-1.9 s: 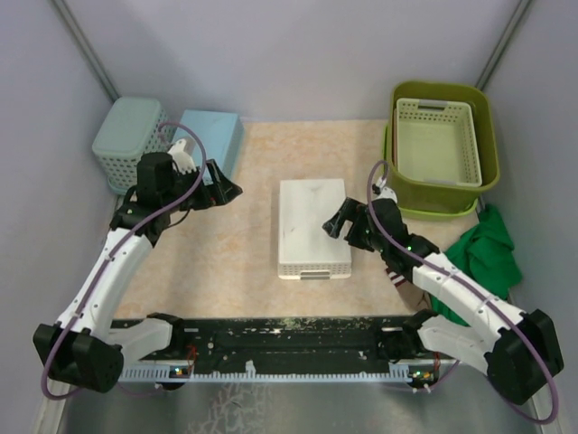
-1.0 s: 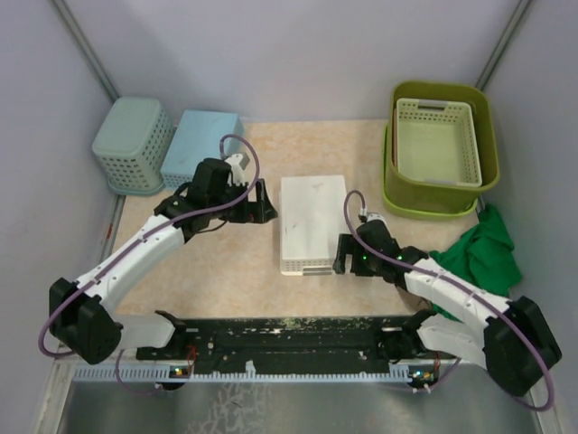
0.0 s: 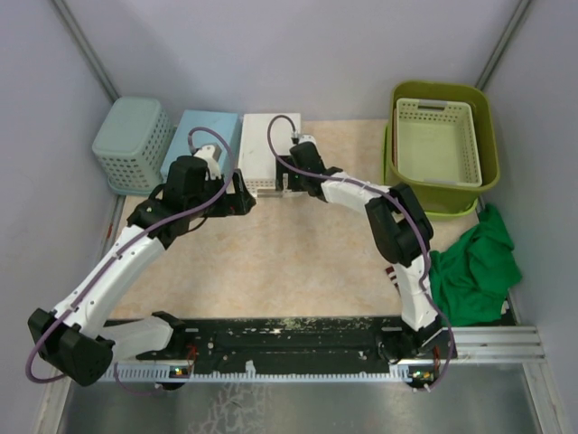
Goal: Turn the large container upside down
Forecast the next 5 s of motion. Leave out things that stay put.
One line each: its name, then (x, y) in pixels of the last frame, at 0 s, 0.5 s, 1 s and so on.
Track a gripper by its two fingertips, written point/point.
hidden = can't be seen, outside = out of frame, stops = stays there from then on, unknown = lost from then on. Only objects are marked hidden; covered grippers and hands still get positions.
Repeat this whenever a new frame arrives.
pale green perforated basket: (436, 144) (436, 144) (436, 144) (436, 144) (438, 143) (440, 134) (463, 94) (278, 164) (290, 202) (309, 232) (321, 240)
robot's left gripper: (224, 202)/(253, 201) (226, 202)/(255, 200) (232, 201)/(260, 200) (245, 209)/(272, 210) (247, 211)/(274, 213) (251, 209)/(278, 212) (244, 200)/(273, 201) (168, 184)/(195, 169) (181, 191)/(205, 180) (211, 199)/(234, 195) (257, 212)/(280, 216)
robot's right gripper: (276, 185)/(301, 183) (272, 164)/(298, 162) (316, 127)/(350, 127) (402, 141)/(415, 143) (396, 153)/(404, 154) (411, 139)/(411, 139) (439, 108)/(440, 108) (292, 175)/(292, 175) (289, 215)/(289, 216) (322, 234)/(322, 235) (353, 238)/(356, 250)

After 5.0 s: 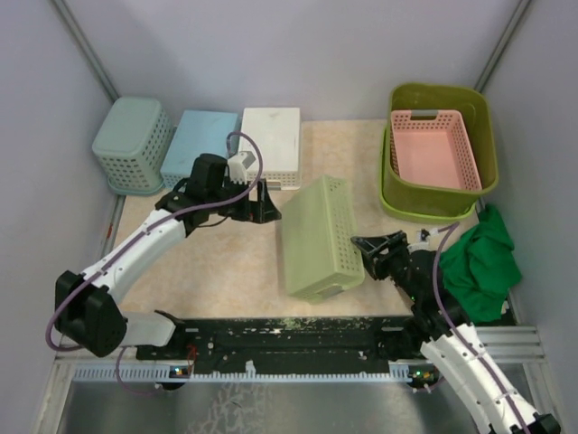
pale green perforated basket: (322, 240) (352, 252) (353, 253) (353, 251) (343, 207) (340, 205) (337, 180) (335, 165) (335, 152) stops
robot's left gripper: (258, 212)/(280, 216) (276, 227)/(298, 234) (297, 285)/(314, 307) (306, 272)/(328, 293) (292, 237)/(319, 243) (259, 200)/(289, 200) (243, 209)/(273, 206) (241, 224)/(270, 222) (250, 227)/(278, 226) (264, 228)/(291, 229) (264, 226)/(292, 227)
robot's right gripper: (354, 238)/(357, 250) (384, 235)/(401, 249) (378, 260)/(399, 270) (378, 269)/(399, 282) (372, 265)/(391, 275) (357, 261)/(361, 263) (347, 204)/(348, 205) (338, 205)/(339, 205) (337, 161)/(340, 163) (412, 104)/(430, 110) (388, 156)/(408, 159)

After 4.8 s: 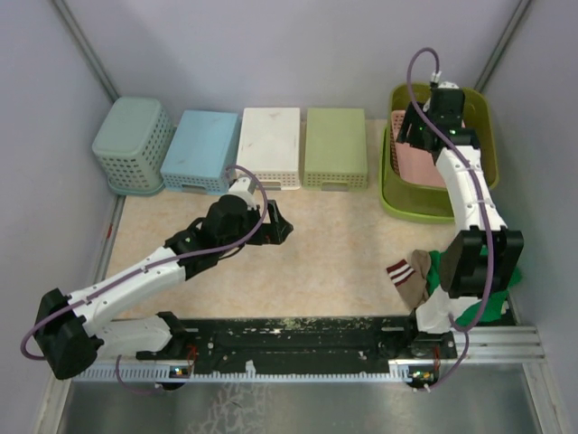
pink perforated basket: (433, 153) (436, 151) (438, 124) (401, 77) (320, 150) (257, 232) (268, 255) (280, 268) (287, 269) (279, 269) (254, 269)
robot's left gripper: (264, 225)/(291, 226) (265, 226)/(292, 228) (266, 222)/(294, 225) (230, 184)/(261, 182) (150, 167)/(183, 156) (172, 170)/(207, 163) (198, 171)/(232, 168) (229, 183)/(261, 185) (232, 204)/(264, 206) (226, 217)/(257, 215) (209, 214)/(241, 209)
robot's right gripper: (399, 136)/(419, 141) (390, 162)/(402, 164) (416, 135)/(416, 135) (401, 98)/(402, 98) (280, 204)/(280, 204) (268, 218)/(268, 219) (298, 241)/(297, 248) (320, 238)/(334, 253) (330, 258)/(356, 260) (302, 291)/(322, 288) (280, 262)/(299, 262)

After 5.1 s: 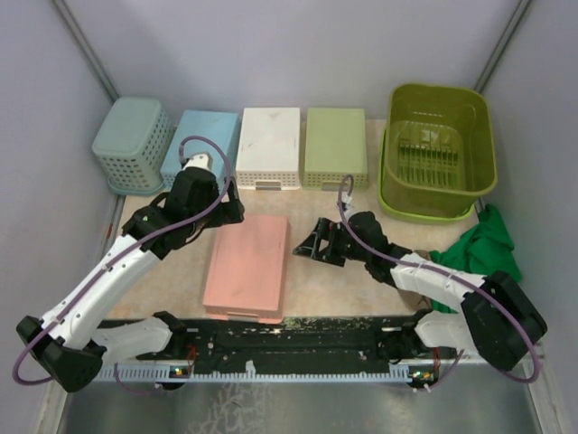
pink perforated basket: (247, 269) (208, 269) (178, 269) (170, 269) (133, 270) (130, 270) (128, 270) (128, 270) (133, 272) stops
large olive green container: (438, 150) (438, 150) (438, 150) (438, 150) (438, 150) (438, 150) (439, 150) (450, 117) (416, 112) (312, 210) (269, 236)
robot's left gripper: (209, 212)/(241, 208) (212, 187)/(245, 183) (222, 216)/(254, 216) (213, 269)/(242, 259) (183, 233)/(211, 220) (254, 229)/(283, 227) (280, 244)/(306, 244) (276, 243)/(302, 244) (234, 194)/(262, 188) (185, 177)/(210, 161) (170, 166)/(194, 149)
robot's right gripper: (293, 252)/(312, 257) (231, 248)/(232, 249) (301, 236)/(301, 236) (334, 233)/(335, 233) (345, 235)/(346, 235) (379, 150)/(403, 154) (375, 138)/(397, 141) (401, 125)/(402, 125) (424, 111)/(426, 112) (329, 200)/(329, 200) (286, 214)/(286, 215)

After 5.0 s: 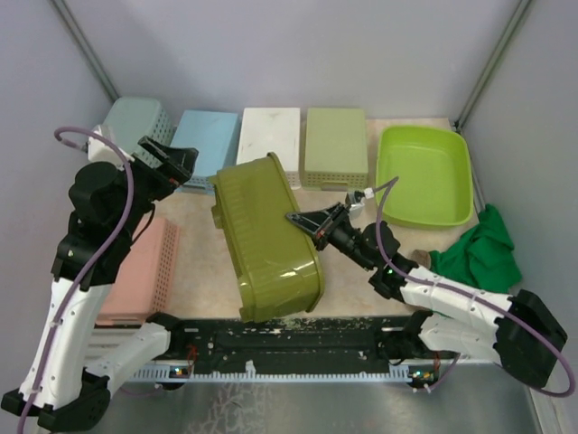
large olive green container: (266, 238) (291, 241) (296, 253) (301, 265) (301, 267) (300, 267) (297, 266) (296, 265) (286, 263) (264, 251) (239, 251)
robot's left gripper: (169, 167)/(194, 150) (178, 172)/(202, 155) (186, 174)/(210, 158) (208, 185)/(234, 175) (220, 212)/(246, 213) (249, 255)/(270, 258) (250, 249)/(268, 250) (237, 236)/(258, 236) (236, 231)/(257, 231) (223, 223)/(247, 222) (205, 201)/(237, 198)
robot's right gripper: (287, 215)/(287, 216) (328, 227)/(327, 228) (344, 253)/(341, 268) (361, 258)/(373, 277) (349, 267)/(369, 273) (342, 261)/(358, 263) (330, 264)/(336, 265) (343, 254)/(362, 258) (326, 266)/(334, 267) (305, 244)/(311, 245) (277, 231)/(280, 232)

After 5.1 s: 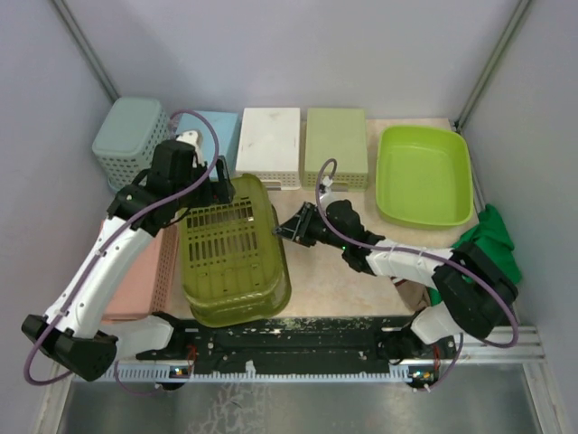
lime green tub: (424, 177) (424, 177) (424, 177) (424, 177) (428, 176) (418, 169) (403, 166) (425, 169) (437, 172) (422, 172) (417, 174)
robot's left gripper: (201, 194)/(233, 190) (237, 191)/(269, 195) (292, 206)/(321, 213) (292, 210)/(321, 217) (291, 213)/(320, 220) (289, 211)/(318, 218) (286, 208)/(315, 215) (283, 210)/(312, 218) stops
robot's right gripper: (273, 231)/(276, 232) (338, 182)/(356, 188) (388, 190)/(408, 198) (371, 189)/(388, 193) (377, 196)/(380, 197) (386, 167)/(389, 168) (409, 162)/(410, 164) (432, 171)/(431, 172) (455, 180)/(453, 181) (449, 186)/(447, 187) (445, 190)/(443, 192)

